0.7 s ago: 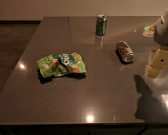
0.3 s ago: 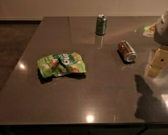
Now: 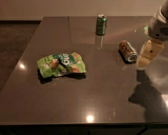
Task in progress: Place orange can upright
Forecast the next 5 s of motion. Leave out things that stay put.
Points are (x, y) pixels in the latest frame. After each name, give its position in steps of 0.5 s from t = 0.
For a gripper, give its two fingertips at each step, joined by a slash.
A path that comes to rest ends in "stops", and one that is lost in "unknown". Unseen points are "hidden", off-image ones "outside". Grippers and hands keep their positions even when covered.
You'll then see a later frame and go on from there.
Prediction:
orange can: (128, 51) (127, 51) (126, 52) (125, 52) (125, 52) (127, 51) (128, 51) (129, 48) (129, 43) (128, 39) (127, 38)
robot gripper: (139, 69)/(145, 32) (127, 54)/(150, 34) (120, 48)/(150, 37) (116, 47)/(148, 40) (113, 48)/(145, 43) (115, 49)/(139, 46) (118, 49)/(135, 46) (120, 47)/(133, 43) (121, 42)/(131, 38) (120, 39)/(129, 34) (120, 38)/(128, 32)

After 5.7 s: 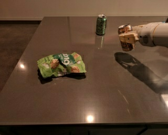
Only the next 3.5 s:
orange can: (126, 37) (126, 39) (125, 40) (123, 41) (121, 41) (120, 42) (120, 43) (120, 44)
robot gripper: (119, 37)/(126, 30) (120, 38)/(127, 31) (120, 38)/(127, 32) (118, 39)/(125, 33) (117, 40)/(124, 34) (115, 41)/(123, 35) (113, 44)/(126, 33) (111, 47)/(130, 32)

